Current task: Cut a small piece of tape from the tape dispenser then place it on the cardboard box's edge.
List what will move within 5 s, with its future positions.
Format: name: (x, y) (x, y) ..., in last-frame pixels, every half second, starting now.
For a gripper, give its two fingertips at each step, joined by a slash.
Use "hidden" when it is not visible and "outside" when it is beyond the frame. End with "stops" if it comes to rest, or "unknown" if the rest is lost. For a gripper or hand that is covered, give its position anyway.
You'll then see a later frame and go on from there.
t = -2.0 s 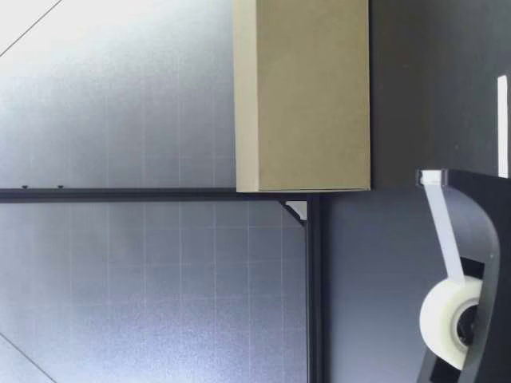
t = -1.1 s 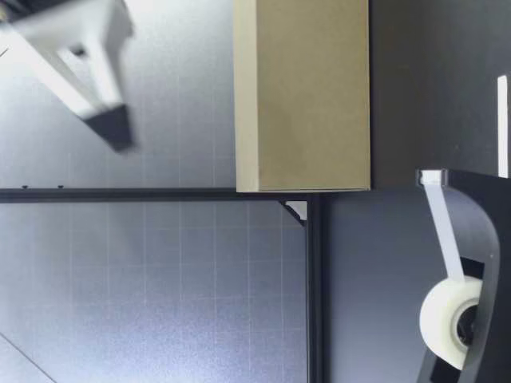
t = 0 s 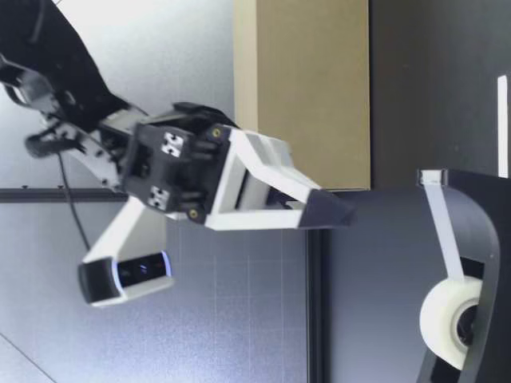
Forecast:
small piece of translucent tape: (437, 204) (437, 204) (437, 204) (437, 204) (436, 207) (429, 205) (420, 168) (440, 146) (460, 124) (360, 142) (180, 187)
robot's left gripper: outside outside outside outside outside outside outside outside outside outside (147, 347)/(140, 355)
robot's right gripper: (307, 222)/(320, 219) (360, 230)/(379, 223) (382, 224)/(403, 214) (387, 221)/(408, 210) (393, 222)/(399, 219) (381, 231)/(383, 230) (361, 181)/(363, 180) (380, 155)/(382, 154) (423, 137)/(424, 137) (303, 157)/(305, 157) (136, 190)/(137, 189)

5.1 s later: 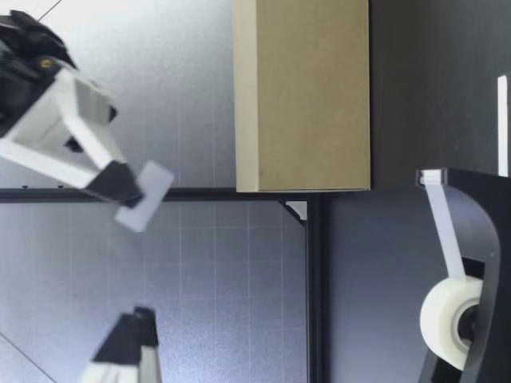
small piece of translucent tape: (145, 196) (143, 208) (142, 219) (143, 220) (148, 219) (171, 209) (224, 190) (245, 186) (254, 185) (256, 186) (257, 187)
robot's left gripper: (145, 329)/(130, 340) (131, 276)/(111, 280) (132, 261)/(114, 263) (121, 259)/(121, 259) (121, 260)/(121, 260) (153, 238)/(153, 238) (215, 211)/(215, 211) (234, 208)/(234, 208) (244, 208)/(244, 208) (252, 213)/(252, 213) (269, 224)/(246, 207)
robot's right gripper: (114, 195)/(116, 195) (86, 212)/(88, 212) (105, 218)/(107, 218) (107, 218)/(108, 218) (99, 221)/(128, 218) (115, 161)/(128, 152) (138, 145)/(139, 140) (188, 169)/(188, 168) (229, 173)/(228, 172) (239, 182)/(239, 181) (237, 182)/(237, 181)

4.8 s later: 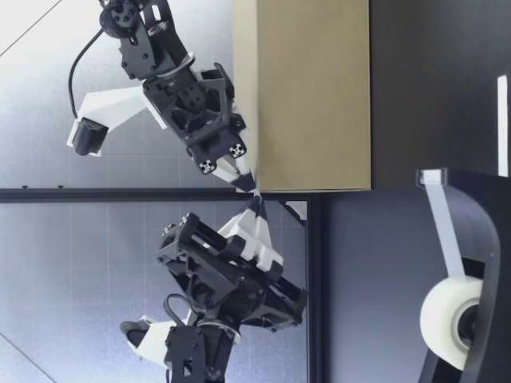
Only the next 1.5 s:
robot's left gripper: (256, 215)/(254, 213) (261, 236)/(233, 215) (165, 241)/(144, 228) (111, 245)/(104, 244)
robot's right gripper: (237, 181)/(237, 180) (211, 186)/(211, 185) (119, 179)/(119, 179) (56, 122)/(57, 122)

